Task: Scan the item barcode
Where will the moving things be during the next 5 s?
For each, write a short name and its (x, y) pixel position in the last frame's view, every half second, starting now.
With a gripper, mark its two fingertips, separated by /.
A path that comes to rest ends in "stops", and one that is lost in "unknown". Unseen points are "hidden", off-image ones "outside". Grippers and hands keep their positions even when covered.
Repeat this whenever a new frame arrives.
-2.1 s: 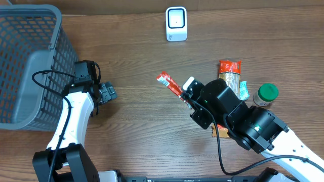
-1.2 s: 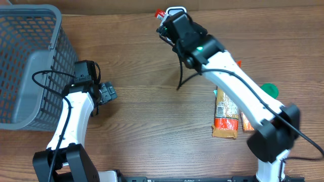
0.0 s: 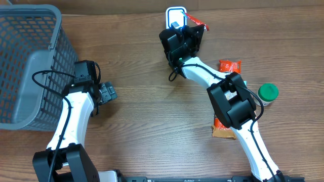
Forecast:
red stick packet: (195, 21) (193, 23) (183, 28) (191, 17) (207, 26) (220, 72) (210, 102) (207, 103) (204, 104) stops
robot's right gripper: (203, 31)/(203, 31) (199, 33)/(199, 33) (192, 37)/(192, 37) (198, 17)/(198, 17) (222, 50)/(222, 50) (225, 87)/(226, 86) (213, 106)/(220, 105) (206, 98)/(229, 94) (209, 94)/(233, 90) stops

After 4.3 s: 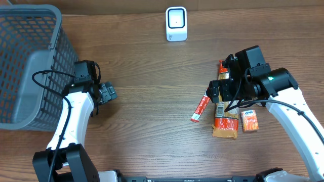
robot's right gripper: (209, 94)/(233, 90) (209, 94)/(233, 90) (209, 94)/(233, 90) (210, 88)/(234, 83) (224, 68)/(253, 56) (261, 96)/(298, 85) (259, 100)/(294, 92) (248, 99)/(276, 96) (243, 104)/(269, 101) stops

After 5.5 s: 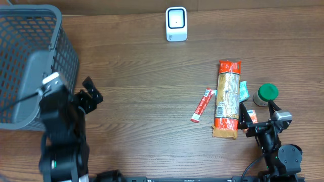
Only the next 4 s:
robot's left gripper: (63, 97)/(89, 80) (68, 123)/(95, 108) (73, 109)/(101, 101) (83, 100)/(110, 98) (98, 107)/(121, 103) (100, 109)/(124, 106) stops

